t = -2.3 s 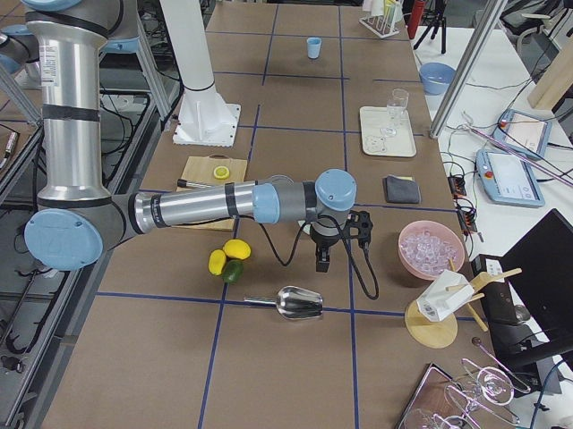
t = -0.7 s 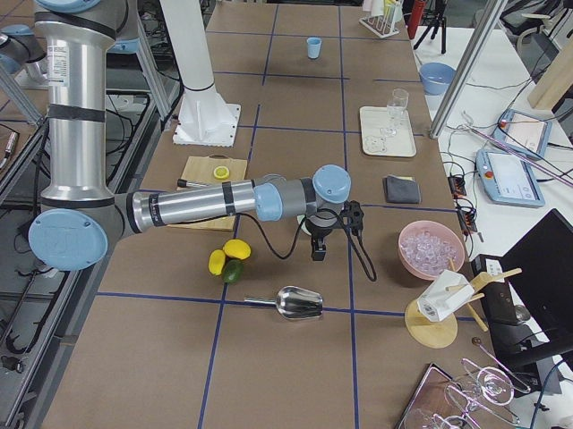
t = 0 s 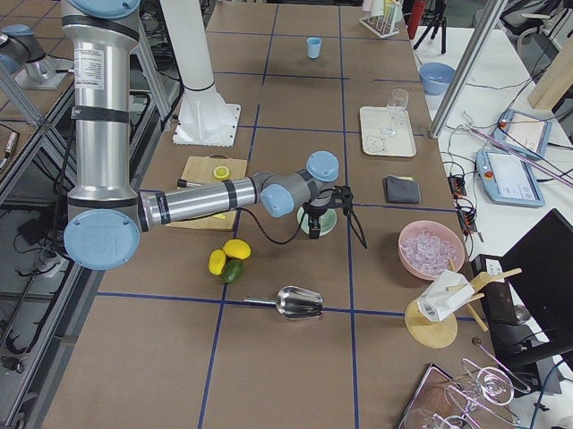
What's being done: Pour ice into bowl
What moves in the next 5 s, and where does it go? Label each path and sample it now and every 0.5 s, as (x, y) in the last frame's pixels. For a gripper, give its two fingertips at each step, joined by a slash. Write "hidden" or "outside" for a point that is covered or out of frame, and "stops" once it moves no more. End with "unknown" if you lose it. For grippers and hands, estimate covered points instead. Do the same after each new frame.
light green bowl: (317, 220) (317, 220) (317, 220) (317, 219) (317, 218) (315, 191) (313, 155) (311, 119) (309, 107) stops
robot's right gripper: (310, 212)/(312, 236) (312, 215)/(313, 236) (315, 220)/(316, 240) (315, 228)/(316, 245) (315, 233)/(315, 236) (320, 207)/(320, 209) (315, 154)/(315, 155) (305, 117)/(305, 118) (299, 111)/(299, 112) (299, 115)/(299, 115) (299, 117)/(299, 118)

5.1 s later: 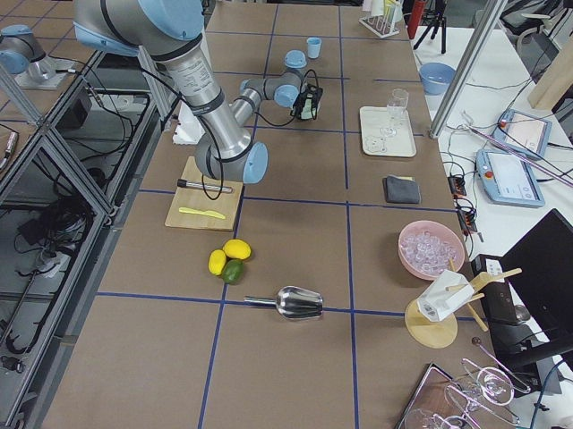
robot's left gripper: outside outside outside/(322, 0) (325, 20)/(320, 27) (317, 21)/(311, 27) (309, 25)/(306, 32) (304, 30)/(301, 40) (301, 32)/(300, 40) (303, 37)/(302, 46) (303, 45)/(302, 55) (305, 43)/(305, 53)
robot's right gripper: (299, 117)/(299, 118) (301, 116)/(299, 120) (310, 102)/(302, 118) (323, 122)/(315, 141) (326, 141)/(320, 161) stops

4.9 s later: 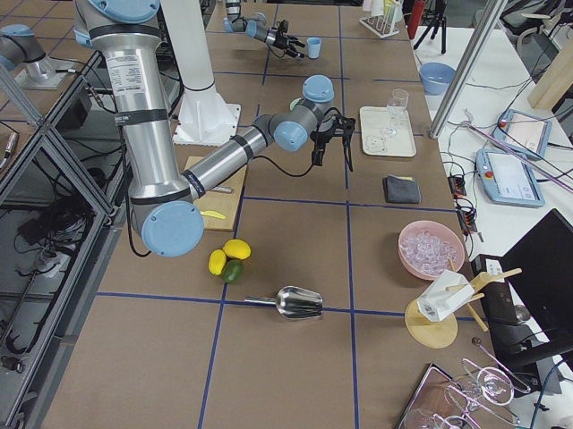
light blue cup: (313, 47) (313, 47) (314, 47) (314, 47) (315, 47) (316, 46) (317, 44) (319, 41) (321, 42) (321, 46) (316, 60)
robot's left gripper: (305, 43)/(304, 54) (308, 42)/(308, 53) (310, 42)/(310, 52) (312, 45)/(313, 54) (315, 46)/(316, 55) (317, 45)/(318, 54) (318, 46)/(319, 53) (323, 42)/(322, 49) (327, 44)/(323, 53) (330, 46)/(326, 56) (325, 58)/(320, 69)

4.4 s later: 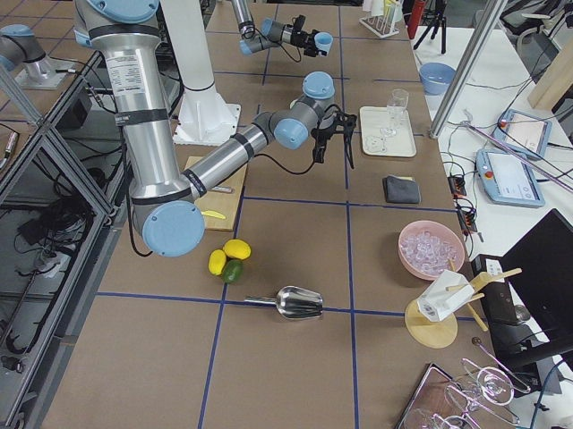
light blue cup: (322, 43) (317, 57) (312, 71) (308, 80) (306, 83) (304, 86) (303, 88) (304, 84) (305, 79) (305, 74) (305, 69)
robot's left gripper: (330, 44)/(326, 54) (326, 54)/(322, 65) (321, 70)/(315, 82) (316, 80)/(309, 93) (313, 83)/(306, 95) (312, 85)/(306, 93) (313, 82)/(309, 88) (315, 77)/(311, 83) (315, 68)/(311, 78) (315, 59)/(312, 70) (315, 54)/(311, 68)

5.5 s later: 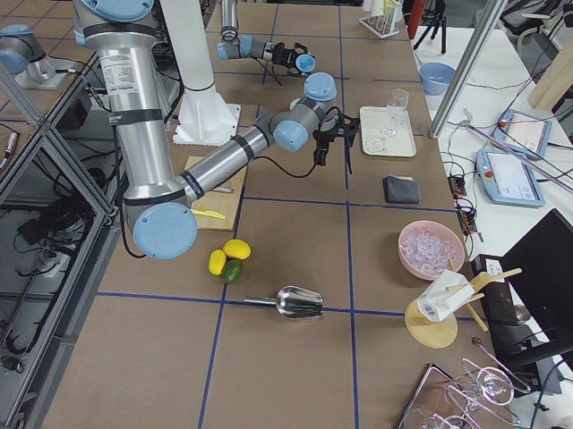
light blue cup: (304, 63) (304, 65) (304, 57) (304, 48) (304, 44) (304, 42) (305, 41) (308, 42) (312, 43) (313, 45) (314, 47)
robot's left gripper: (314, 58)/(309, 72) (313, 62)/(308, 75) (309, 66)/(305, 76) (309, 51)/(307, 60) (308, 43)/(308, 50) (308, 41)/(307, 48) (308, 43)/(308, 50) (311, 42)/(312, 48) (315, 44)/(316, 51) stops

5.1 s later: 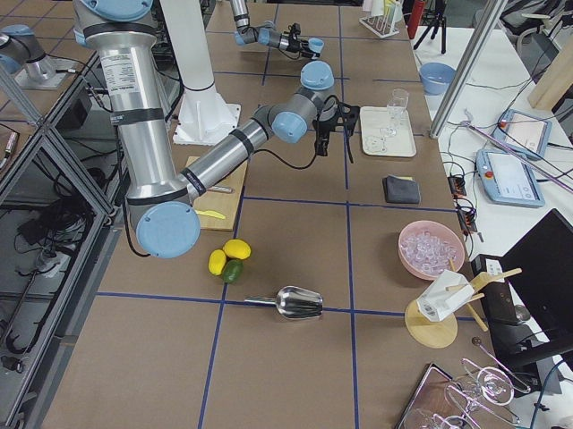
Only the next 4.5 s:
robot's left gripper: (317, 47)/(318, 54) (317, 48)/(318, 55) (316, 43)/(316, 52) (313, 40)/(312, 50) (306, 46)/(303, 55) (296, 42)/(289, 51) (292, 33)/(281, 41) (310, 14)/(300, 24) (325, 5)/(317, 16) (325, 2)/(318, 13)
robot's right gripper: (332, 132)/(325, 154) (332, 131)/(325, 153) (332, 131)/(325, 153) (332, 131)/(324, 153) (331, 130)/(324, 153) (331, 130)/(324, 153) (330, 124)/(322, 146) (317, 104)/(308, 123) (306, 102)/(298, 118) (307, 107)/(300, 121)

